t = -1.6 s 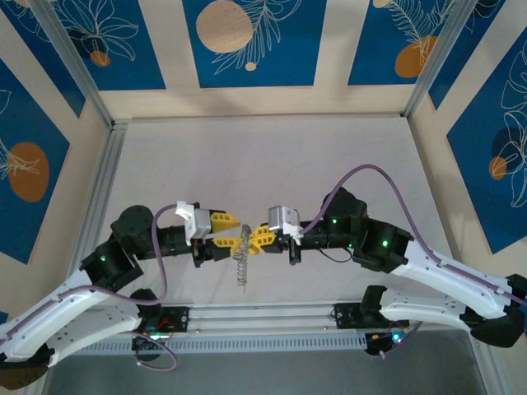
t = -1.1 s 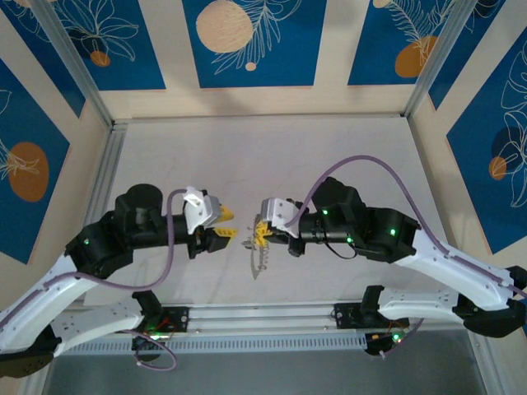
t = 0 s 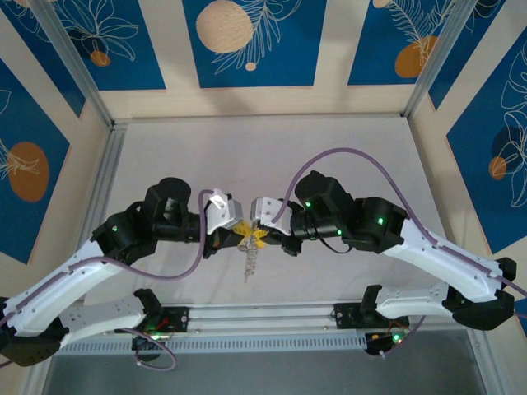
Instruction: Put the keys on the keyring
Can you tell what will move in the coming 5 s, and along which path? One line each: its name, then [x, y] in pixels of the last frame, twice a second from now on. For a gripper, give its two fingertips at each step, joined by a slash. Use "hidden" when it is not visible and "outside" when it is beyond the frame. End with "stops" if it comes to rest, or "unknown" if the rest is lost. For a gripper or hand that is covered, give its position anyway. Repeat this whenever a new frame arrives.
key with yellow tag: [259, 243] [253, 245] [248, 248] [248, 248] [252, 246] [250, 250] [251, 249] [252, 247] stops
key with black tag: [243, 248] [251, 253] [259, 258] [247, 255] [236, 254] [239, 258] [237, 259] [239, 256] [241, 252] [243, 249] [252, 253]
robot's left gripper: [251, 232]/[251, 233] [243, 234]/[243, 234] [246, 236]/[246, 236] [249, 236]/[250, 236] [251, 235]/[251, 235] [249, 235]/[249, 235] [248, 238]/[248, 238] [249, 234]/[249, 236] [234, 216]/[237, 233] [242, 222]/[245, 240] [249, 222]/[251, 234]
robot's right gripper: [256, 233]/[256, 233] [253, 240]/[254, 232] [252, 243]/[252, 243] [250, 244]/[250, 244] [253, 248]/[253, 236] [258, 246]/[258, 227] [251, 242]/[251, 232] [251, 238]/[251, 238] [257, 229]/[257, 229] [252, 233]/[252, 233] [251, 234]/[251, 234]

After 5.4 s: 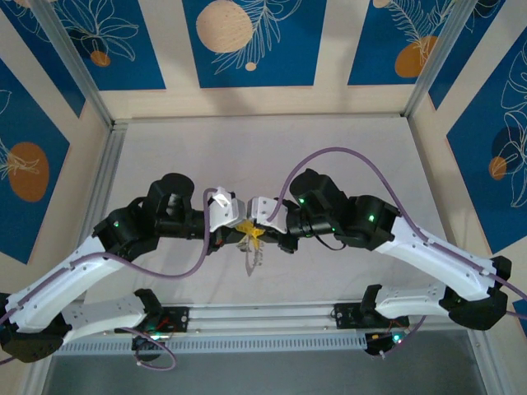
large metal keyring holder: [254, 245] [248, 249] [241, 253] [259, 251] [254, 250] [245, 261] [250, 259] [260, 247] [258, 255] [250, 255] [254, 244]
key with black tag: [243, 246] [240, 247] [234, 253] [248, 251] [245, 253] [245, 254] [251, 253] [248, 249] [246, 253] [242, 254] [245, 248]
robot's left gripper: [252, 228]/[252, 229] [253, 229]/[253, 229] [245, 229]/[245, 229] [252, 231]/[252, 231] [252, 228]/[252, 228] [255, 228]/[255, 228] [255, 230]/[255, 230] [253, 230]/[253, 230] [252, 229]/[252, 230] [252, 229]/[252, 229] [249, 217]/[249, 231]
robot's right gripper: [253, 232]/[253, 232] [254, 231]/[254, 231] [257, 234]/[258, 220] [253, 241]/[253, 230] [255, 238]/[255, 230] [256, 235]/[256, 235] [261, 237]/[261, 236] [272, 241]/[273, 224] [260, 235]/[260, 226] [258, 240]/[257, 231] [258, 230]/[258, 230]

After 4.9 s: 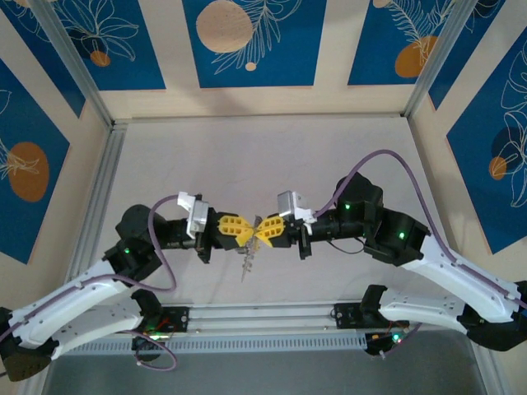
large metal keyring holder: [251, 247] [267, 233] [262, 241] [257, 249] [252, 247] [257, 251] [263, 253] [254, 257] [250, 258] [248, 260] [233, 263]
key with yellow tag: [255, 245] [264, 230] [260, 234] [256, 238] [255, 243] [258, 244] [259, 248] [253, 254] [251, 255] [250, 258] [249, 260]
key with black tag: [243, 250] [253, 237] [249, 242] [245, 247] [246, 251] [248, 250] [250, 252] [245, 259] stops
robot's left gripper: [252, 229]/[252, 230] [232, 207]/[238, 233] [243, 216]/[247, 234] [254, 226]/[254, 229] [253, 232]/[253, 232] [254, 232]/[254, 232] [256, 232]/[256, 232] [252, 239]/[252, 239] [252, 243]/[252, 243] stops
robot's right gripper: [257, 234]/[257, 234] [262, 220]/[262, 220] [257, 228]/[257, 227] [258, 230]/[258, 230] [258, 240]/[258, 231] [260, 236]/[261, 225] [265, 234]/[265, 229] [273, 247]/[271, 232] [264, 248]/[260, 236] [259, 248]/[258, 246] [255, 252]/[255, 252]

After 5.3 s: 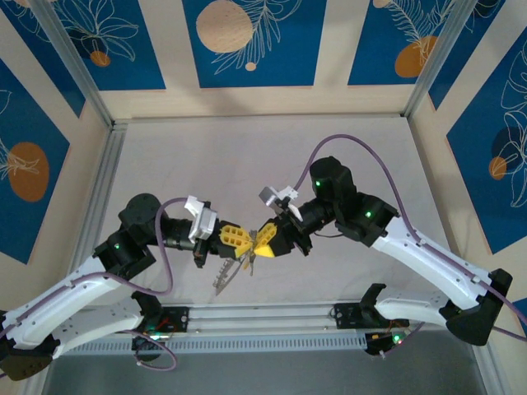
large metal keyring holder: [234, 263] [236, 255] [241, 256] [245, 257] [246, 259] [248, 261] [249, 262] [248, 261] [247, 261] [249, 257] [249, 251]
key with yellow tag: [249, 260] [251, 254] [248, 257] [245, 260] [246, 258] [248, 257] [248, 256] [246, 255] [248, 254] [254, 250] [254, 245]
key with black tag: [250, 259] [243, 257] [238, 265] [234, 271] [236, 267] [237, 263] [238, 259] [241, 257] [243, 258] [242, 256] [243, 251]
robot's right gripper: [254, 249]/[254, 249] [254, 242]/[254, 242] [262, 226]/[262, 226] [272, 257]/[268, 245] [256, 267]/[253, 251] [252, 252]/[251, 239] [255, 245]/[255, 232] [253, 241]/[253, 236] [262, 251]/[262, 237] [256, 246]/[255, 239] [254, 240]/[254, 240]

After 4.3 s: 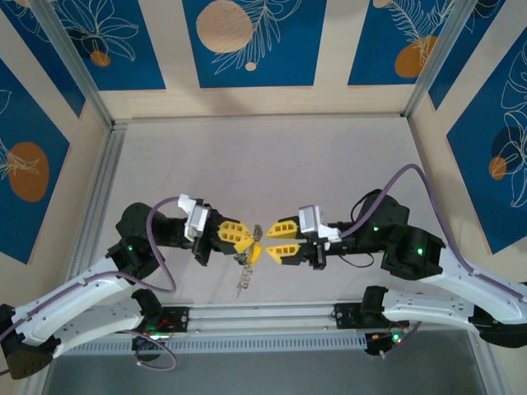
large metal keyring holder: [249, 260] [249, 253] [249, 247] [249, 240] [248, 246] [250, 249] [252, 249] [261, 247] [258, 252] [251, 251] [252, 252]
key with yellow tag: [254, 253] [254, 247] [254, 242] [254, 236] [252, 242] [252, 242] [258, 240] [259, 241] [259, 243] [256, 245] [255, 245]
key with black tag: [241, 258] [243, 253] [244, 248] [245, 243] [243, 245] [246, 246] [246, 249] [252, 251] [247, 253] stops
robot's left gripper: [252, 238]/[252, 238] [252, 239]/[252, 239] [240, 216]/[240, 232] [237, 218]/[240, 234] [241, 221]/[243, 235] [248, 223]/[249, 231] [251, 226]/[251, 226] [249, 228]/[249, 228] stops
robot's right gripper: [265, 248]/[264, 236] [255, 241]/[254, 240] [259, 232]/[259, 232] [253, 225]/[253, 225] [254, 230]/[254, 229] [253, 230]/[253, 230] [255, 227]/[255, 226] [260, 230]/[261, 219] [259, 234]/[259, 222] [256, 245]/[254, 231] [252, 244]/[250, 231]

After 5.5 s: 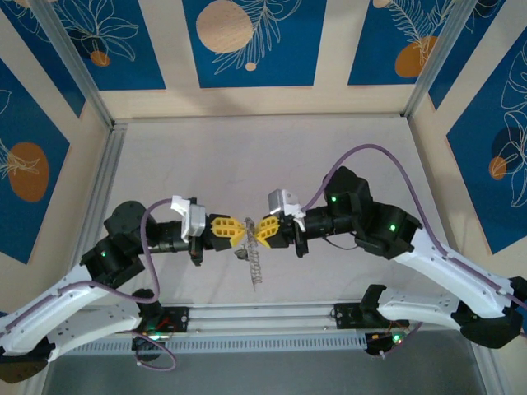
large metal keyring holder: [253, 253] [238, 247] [223, 241] [208, 235] [227, 231] [245, 227] [260, 224] stops
key with yellow tag: [254, 245] [238, 239] [222, 234] [205, 228] [232, 223] [259, 218] [281, 214] stops
key with black tag: [241, 253] [226, 246] [212, 239] [197, 232] [224, 226] [252, 220] [273, 215] stops
robot's left gripper: [245, 230]/[245, 230] [248, 227]/[248, 227] [225, 215]/[234, 224] [162, 219]/[180, 220] [174, 217]/[192, 221] [188, 213]/[205, 217] [192, 212]/[216, 221] [185, 214]/[216, 223] [151, 201]/[183, 201] [148, 196]/[178, 195] [150, 188]/[179, 187]
robot's right gripper: [255, 235]/[255, 234] [261, 227]/[261, 227] [240, 222]/[240, 222] [204, 219]/[204, 219] [247, 208]/[247, 208] [280, 201]/[280, 200] [283, 199]/[291, 197] [303, 202]/[329, 193] [333, 199]/[361, 198] [336, 186]/[362, 186] [335, 184]/[361, 184]

